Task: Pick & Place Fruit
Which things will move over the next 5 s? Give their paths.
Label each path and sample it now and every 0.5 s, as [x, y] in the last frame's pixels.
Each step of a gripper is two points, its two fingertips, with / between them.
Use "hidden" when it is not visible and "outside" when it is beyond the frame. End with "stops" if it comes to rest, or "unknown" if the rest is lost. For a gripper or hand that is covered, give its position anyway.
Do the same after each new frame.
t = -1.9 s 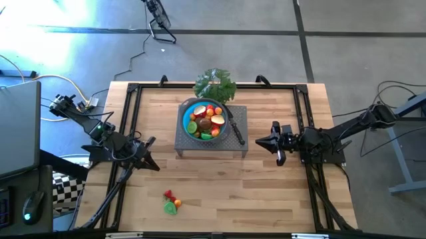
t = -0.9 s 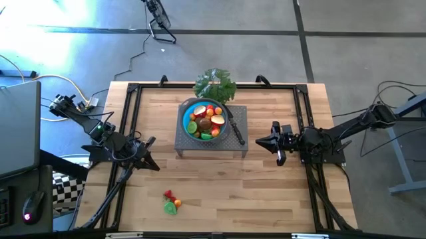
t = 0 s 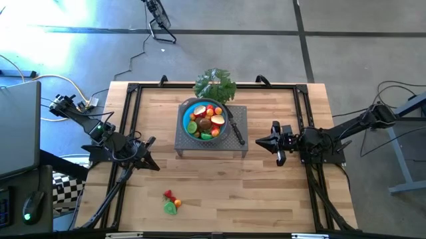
robot's left gripper: [160, 170]/[159, 170] [160, 170]/[159, 170] [160, 170]/[159, 170] [161, 173]/[161, 173] [160, 184]/[160, 184] [159, 188]/[159, 188] [159, 188]/[158, 191] [160, 184]/[156, 197] [163, 182]/[160, 196] [166, 188]/[165, 201] [167, 188]/[167, 200]

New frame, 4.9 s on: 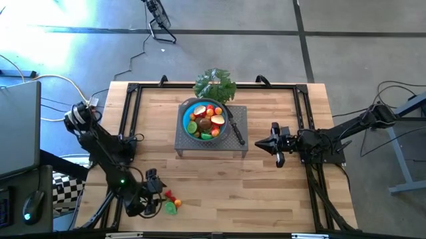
large red strawberry: [168, 194] [168, 193] [168, 193] [168, 192] [168, 191] [168, 191] [168, 189] [167, 177] [177, 152] [186, 131] [190, 118]
small orange fruit: [178, 203] [178, 203] [180, 206] [182, 210] [181, 217] stops
robot's left gripper: [167, 188]/[167, 200] [167, 187]/[168, 199] [169, 187]/[170, 199] [169, 187]/[170, 198] [169, 189]/[170, 196] [169, 189]/[170, 195] [169, 188]/[169, 194] [169, 177]/[169, 183] [178, 154]/[179, 160] [189, 129]/[191, 134] [187, 112]/[191, 117]

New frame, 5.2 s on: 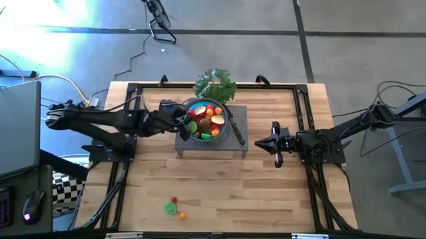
robot's left gripper: [190, 111]/[194, 116] [192, 113]/[196, 118] [189, 109]/[196, 118] [198, 120]/[199, 125] [196, 154]/[196, 154] [185, 178]/[185, 178] [177, 185]/[177, 185] [176, 185]/[176, 185] [176, 185]/[176, 185] [175, 188]/[175, 188] [182, 196]/[182, 196]

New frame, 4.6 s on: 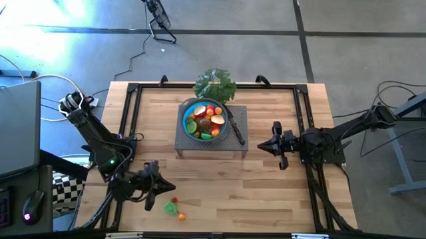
robot's left gripper: [176, 188]/[176, 188] [181, 196]/[181, 196] [171, 196]/[171, 196] [167, 207]/[167, 207] [166, 207]/[166, 208] [167, 199]/[172, 210] [161, 203]/[174, 214] [165, 213]/[180, 214] [165, 213]/[180, 214] [161, 207]/[177, 208] [163, 206]/[178, 207]

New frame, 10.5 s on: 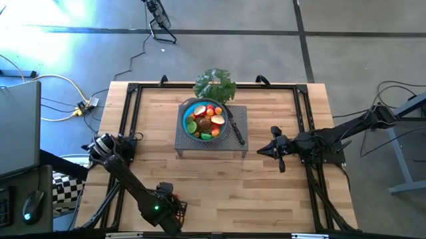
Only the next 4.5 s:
green toy fruit: hidden [176, 175] [185, 154] [193, 133] hidden hidden [190, 107] stops
robot's left gripper: [162, 201]/[173, 204] [172, 184]/[181, 188] [186, 154]/[195, 160] [194, 118]/[203, 124] [190, 102]/[201, 107] [192, 110]/[202, 116] [195, 136]/[199, 142] [182, 164]/[184, 169] [168, 177]/[169, 182] [166, 191]/[167, 196]

